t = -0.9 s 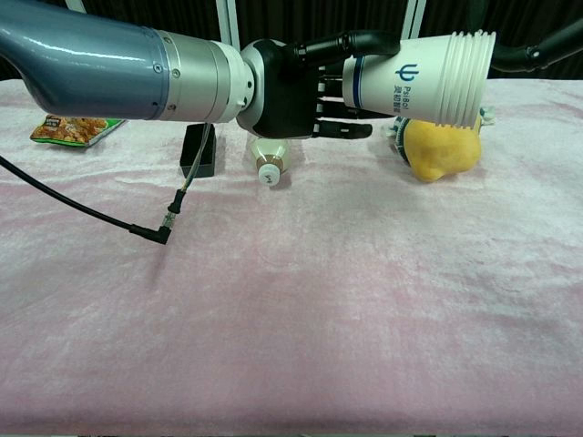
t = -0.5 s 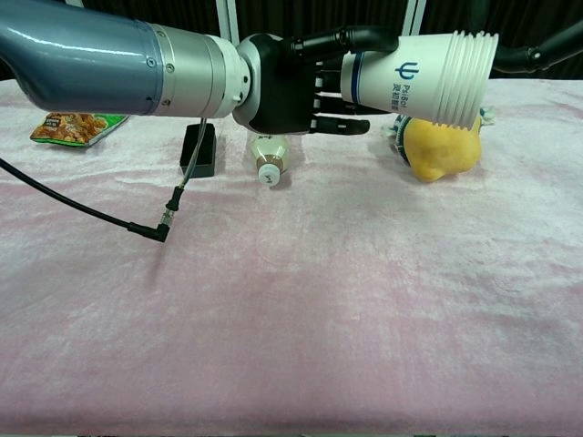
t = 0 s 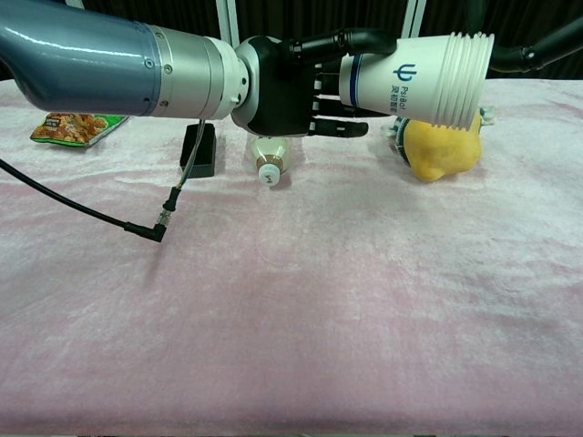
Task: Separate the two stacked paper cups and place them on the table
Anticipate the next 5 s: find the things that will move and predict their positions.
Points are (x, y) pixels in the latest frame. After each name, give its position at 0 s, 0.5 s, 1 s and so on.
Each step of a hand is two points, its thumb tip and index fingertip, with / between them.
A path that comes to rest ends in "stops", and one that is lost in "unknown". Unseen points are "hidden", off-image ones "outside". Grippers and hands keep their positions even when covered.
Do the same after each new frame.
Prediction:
white paper cup with blue logo: (396, 80) (402, 76) (352, 63) (269, 86) (182, 141) (126, 221) (118, 250) (117, 256) stops
stack of white paper cups: (425, 81) (432, 77) (458, 72) (499, 102) (534, 191) (534, 228) (526, 230) (506, 223) (500, 220) stops
left robot hand: (394, 45)/(399, 73) (398, 41)/(403, 70) (343, 30)/(350, 56) (261, 67)/(276, 68) (180, 145)/(214, 147) (149, 188)/(181, 161) (153, 189)/(192, 145) (152, 180)/(196, 126) (128, 145)/(172, 83) outside outside
right robot hand: (468, 56)/(471, 38) (475, 52)/(478, 33) (508, 46)/(514, 28) (551, 75)/(555, 58) (574, 161)/(571, 146) (557, 194)/(551, 185) (535, 200)/(534, 190) (524, 198)/(476, 142) outside outside outside

